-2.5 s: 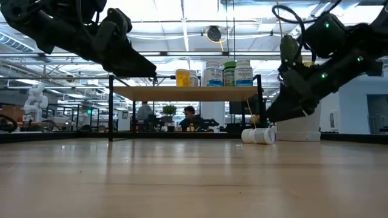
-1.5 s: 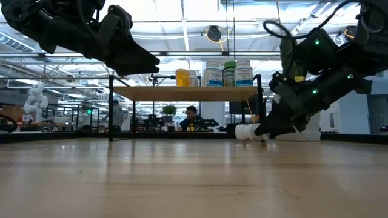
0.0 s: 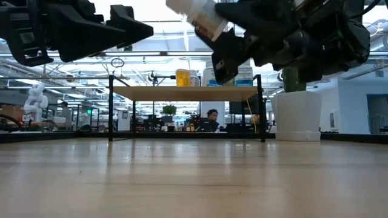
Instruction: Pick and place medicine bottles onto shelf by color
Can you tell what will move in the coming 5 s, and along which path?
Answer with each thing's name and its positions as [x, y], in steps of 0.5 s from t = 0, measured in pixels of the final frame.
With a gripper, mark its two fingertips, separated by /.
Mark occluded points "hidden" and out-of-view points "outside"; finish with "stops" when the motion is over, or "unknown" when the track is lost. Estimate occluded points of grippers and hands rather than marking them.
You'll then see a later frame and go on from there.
small white medicine bottle: [197, 13] [188, 0] [169, 0] [167, 13] [165, 27] [162, 91] [161, 126] [166, 127] [169, 128] [169, 129] [170, 121]
robot's left gripper: [152, 31]/[127, 37] [153, 20]/[130, 24] outside outside [184, 22]/[177, 19] [175, 92]/[174, 91] [172, 132]/[173, 132] [179, 140]/[178, 140] [180, 139]/[177, 140] [172, 129]/[165, 127] [159, 123]/[156, 126]
robot's right gripper: [212, 11]/[197, 30] outside/[186, 3] [176, 0]/[170, 15] [172, 10]/[168, 24] [171, 28]/[167, 44] [184, 90]/[191, 92] [185, 79]/[192, 84] [182, 96]/[188, 102] [158, 109]/[164, 112] [155, 116]/[161, 118] [157, 108]/[161, 111]

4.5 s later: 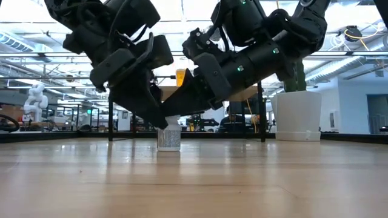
small white medicine bottle: [169, 129] [170, 121] [178, 84] [185, 64] [186, 64] [181, 68] [184, 75] [182, 74] [187, 73] [190, 73] [190, 75]
robot's left gripper: [172, 129]/[165, 127] [159, 123]/[156, 126] [168, 118]/[169, 120] [171, 117]/[173, 119] [174, 115]/[177, 117] [179, 112]/[184, 113] [173, 118]/[176, 119] stops
robot's right gripper: [155, 116]/[161, 118] [157, 108]/[161, 111] [179, 65]/[184, 68] [176, 48]/[183, 50] [183, 59]/[190, 61] [170, 55]/[177, 57] [176, 70]/[184, 71] [175, 71]/[182, 72] [176, 61]/[183, 63] [182, 66]/[189, 67] [182, 72]/[190, 73]

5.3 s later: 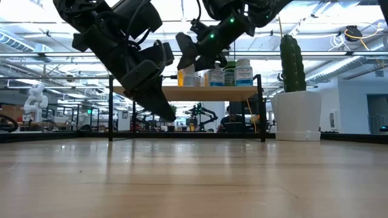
robot's left gripper: [172, 119]/[175, 120] [139, 94]/[140, 89] [30, 87]/[28, 67] outside outside outside outside outside outside outside [18, 54]/[18, 46]
robot's right gripper: [179, 68]/[189, 71] [175, 20]/[184, 25] [184, 48]/[188, 51] [194, 26]/[193, 32] [194, 30]/[193, 35] [194, 31]/[193, 36] [194, 31]/[193, 36] [194, 34]/[193, 39] stops

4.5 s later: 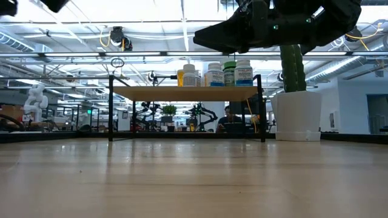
orange pill bottle: hidden [15, 64] [45, 58] [99, 15] [119, 24] [129, 43] [139, 62] [147, 78] stops
robot's left gripper: outside [18, 54]/[18, 46] [43, 51]/[47, 43] [92, 15]/outside [112, 22]/[120, 11] [128, 56]/[136, 51] [133, 72]/[141, 69] [139, 73]/[149, 68] [136, 58]/[147, 53] [127, 15]/[134, 4] [136, 42]/[136, 29]
robot's right gripper: [194, 34]/[193, 39] [195, 37]/[193, 42] [195, 39]/[194, 44] [196, 43]/[194, 47] [196, 43]/[194, 47] [196, 48]/[195, 52] [197, 55]/[196, 57] [197, 55]/[196, 58] [197, 57]/[196, 60] [197, 62]/[198, 63] [209, 36]/[209, 41]

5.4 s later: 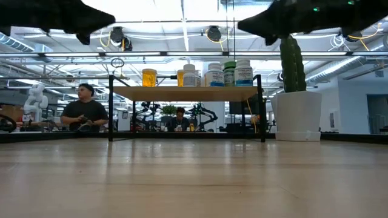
robot's left gripper: [117, 21]/[117, 20] [107, 43]/[107, 43] [94, 42]/[94, 42] [96, 48]/[96, 48] [96, 52]/[96, 52] [97, 57]/[96, 56] [98, 61]/[97, 60] [99, 59]/[97, 58] [94, 44]/[92, 42] [86, 35]/[83, 33] [86, 35]/[84, 33]
robot's right gripper: [235, 23]/[235, 23] [262, 31]/[262, 31] [277, 32]/[277, 32] [296, 26]/[296, 26] [298, 42]/[298, 42] [303, 39]/[303, 39] [292, 46]/[292, 46] [292, 46]/[292, 46] [292, 46]/[292, 46] [301, 28]/[301, 28] [309, 13]/[309, 13]

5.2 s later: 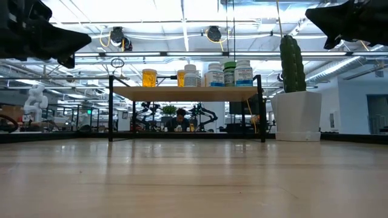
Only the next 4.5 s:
robot's left gripper: [90, 39]/[88, 37] [95, 44]/[93, 42] [94, 59]/[92, 58] [90, 23]/[88, 21] [93, 51]/[91, 49] [95, 51]/[93, 50] [95, 44]/[93, 43] stops

